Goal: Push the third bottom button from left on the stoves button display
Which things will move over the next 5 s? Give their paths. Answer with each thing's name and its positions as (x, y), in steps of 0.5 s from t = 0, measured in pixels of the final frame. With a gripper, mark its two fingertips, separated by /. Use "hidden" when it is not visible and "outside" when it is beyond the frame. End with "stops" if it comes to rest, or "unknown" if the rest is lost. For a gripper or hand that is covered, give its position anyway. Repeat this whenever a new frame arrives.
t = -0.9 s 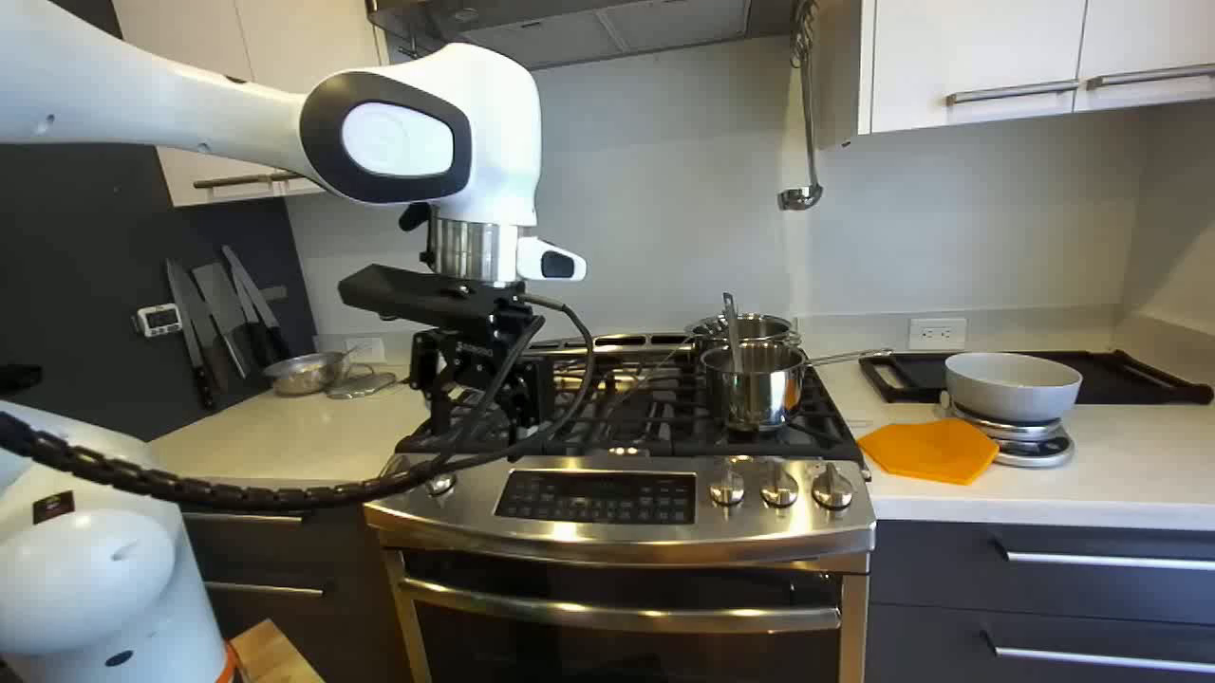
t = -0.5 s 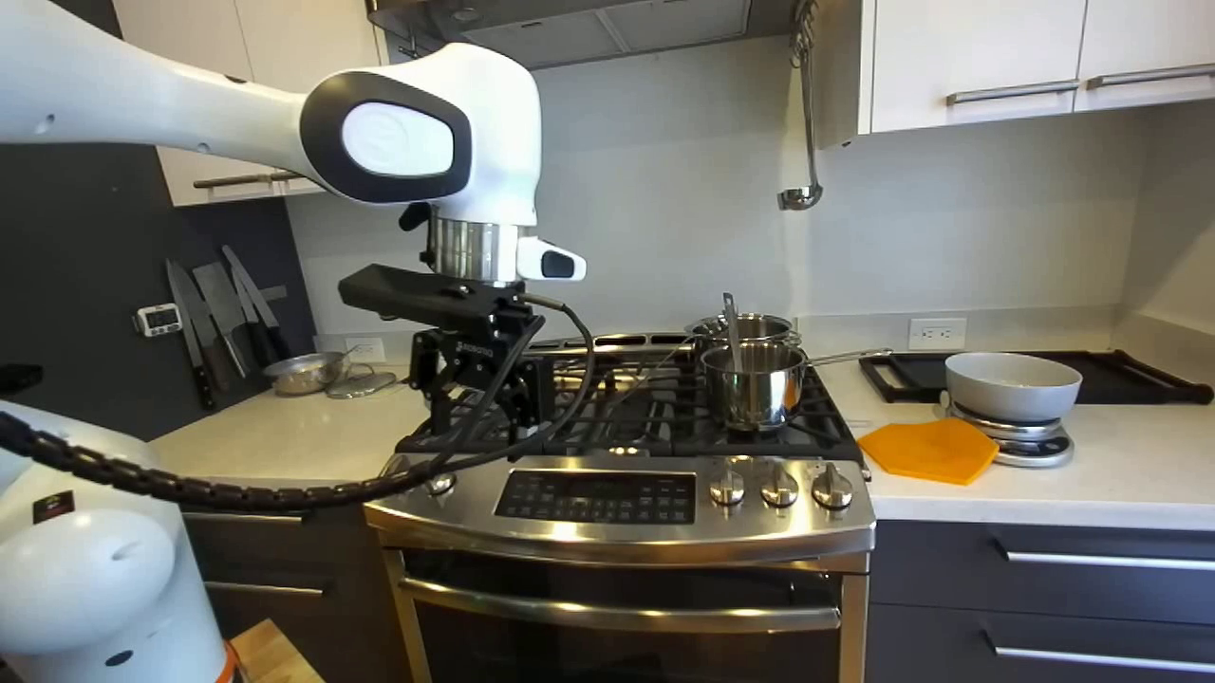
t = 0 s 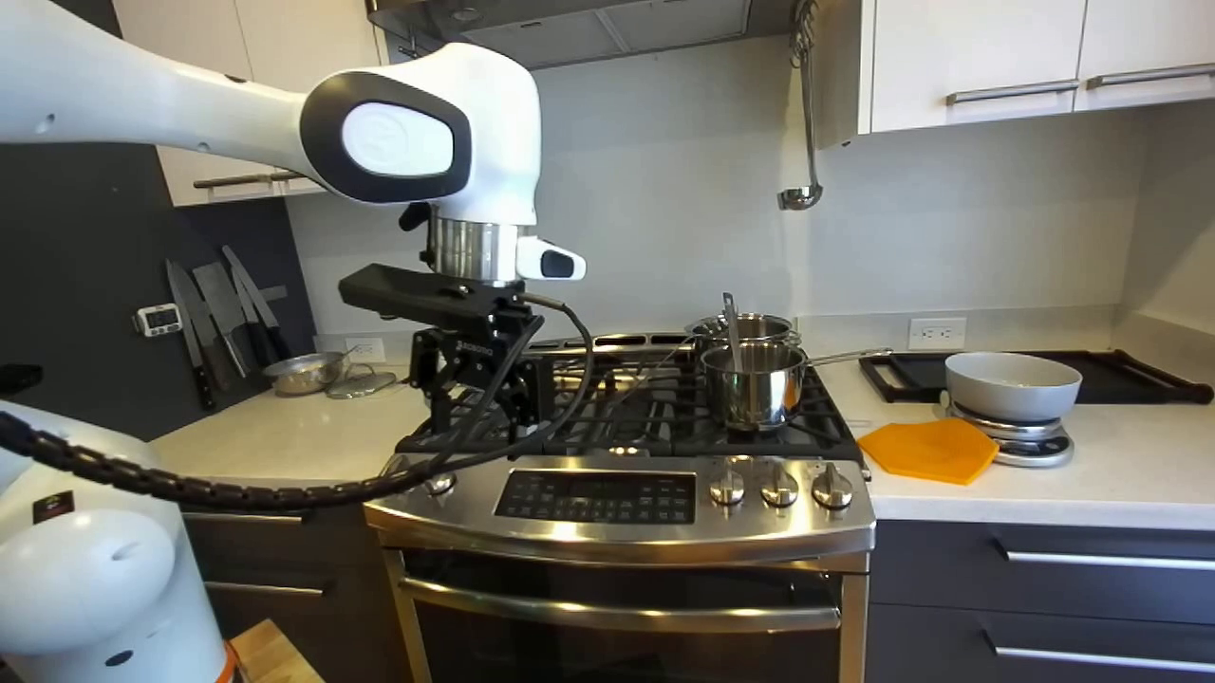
gripper: (517, 458)/(446, 435) (500, 424)/(454, 393) (490, 425)/(472, 395) (477, 473)/(486, 439) (476, 488)/(491, 451) (511, 488)/(524, 457) (536, 485)/(540, 475) (533, 477)/(533, 477) (530, 490)/(530, 490) (531, 490)/(531, 490) (530, 507)/(530, 507)

